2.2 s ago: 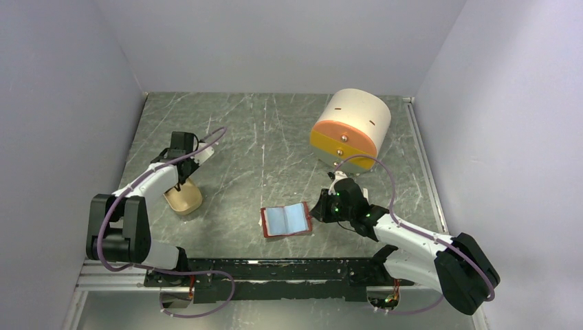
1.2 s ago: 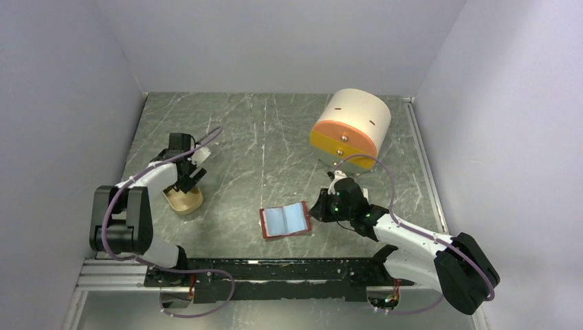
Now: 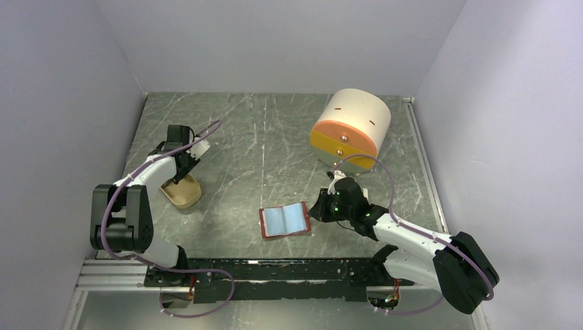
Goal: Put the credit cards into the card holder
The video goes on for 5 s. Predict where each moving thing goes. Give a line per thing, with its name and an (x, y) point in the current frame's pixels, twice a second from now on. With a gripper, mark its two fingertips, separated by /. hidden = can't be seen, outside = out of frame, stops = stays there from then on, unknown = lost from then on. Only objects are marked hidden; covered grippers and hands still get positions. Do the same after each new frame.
black credit card: hidden hidden hidden hidden (190, 154) (215, 150) (247, 171) (270, 213) (275, 226) (278, 222) (279, 220)
robot's left gripper: (166, 166)/(174, 174) (166, 167)/(172, 172) (169, 168)/(169, 168) (173, 170)/(173, 170) (184, 153)/(184, 153) (215, 142)/(215, 142) (248, 166)/(248, 166) (273, 212)/(273, 212) (278, 219)/(278, 219) (279, 216)/(279, 216) (281, 215)/(281, 215)

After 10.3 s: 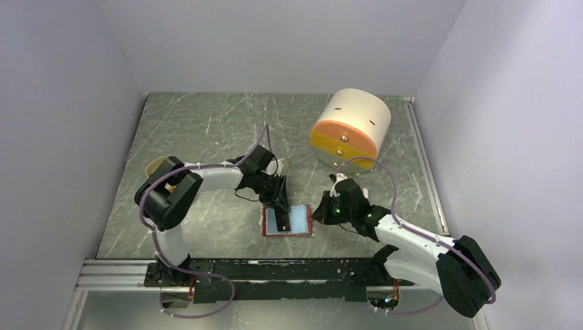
robot's left gripper: (285, 211)/(290, 211) (284, 211)/(288, 211) (283, 211)/(286, 210) (280, 210)/(284, 209) (278, 211)/(281, 210) (277, 211)/(278, 211) (276, 210)/(277, 209) (277, 211)/(277, 211) (281, 211)/(281, 211) (283, 212)/(283, 212) (282, 210)/(286, 209)

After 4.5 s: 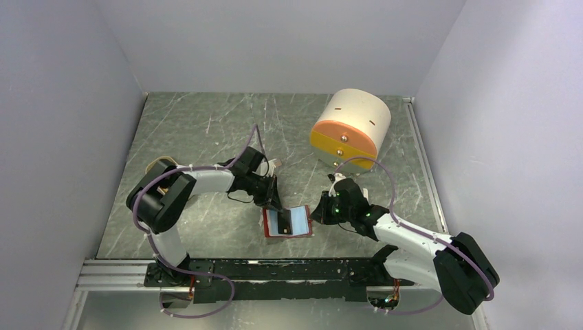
black credit card: (284, 222) (284, 221) (283, 221) (282, 222) (281, 222) (282, 222) (286, 222) (293, 222) (297, 220) (301, 220) (302, 220)
robot's left gripper: (283, 211)/(283, 211) (282, 210)/(286, 209) (275, 199)/(283, 197) (272, 213)/(282, 211) (272, 215)/(282, 212) (273, 218)/(283, 216) (278, 220)/(288, 217) (287, 221)/(296, 218) (287, 216)/(296, 214) (270, 214)/(276, 212) (279, 213)/(281, 213)

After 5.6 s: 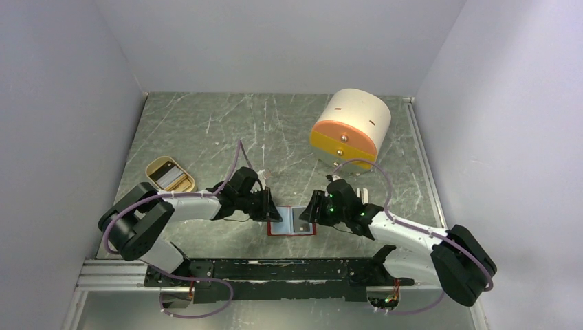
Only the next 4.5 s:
black credit card: (302, 220) (298, 220) (294, 220) (297, 220) (300, 220) (297, 220) (294, 219) (292, 219) (287, 220) (281, 221)
robot's left gripper: (280, 220)/(282, 219) (279, 222)/(281, 222) (280, 222)/(281, 222) (280, 222)/(281, 221) (280, 222)/(282, 222) (280, 222)/(282, 222) (280, 222)/(282, 222) (279, 216)/(281, 216) (273, 206)/(275, 205) (274, 205)/(276, 204)
robot's right gripper: (300, 217)/(311, 219) (297, 216)/(307, 219) (292, 215)/(302, 218) (287, 213)/(295, 216) (298, 214)/(310, 217) (296, 215)/(308, 217) (290, 214)/(300, 217) (286, 211)/(294, 215) (281, 213)/(290, 217) (282, 215)/(292, 218)

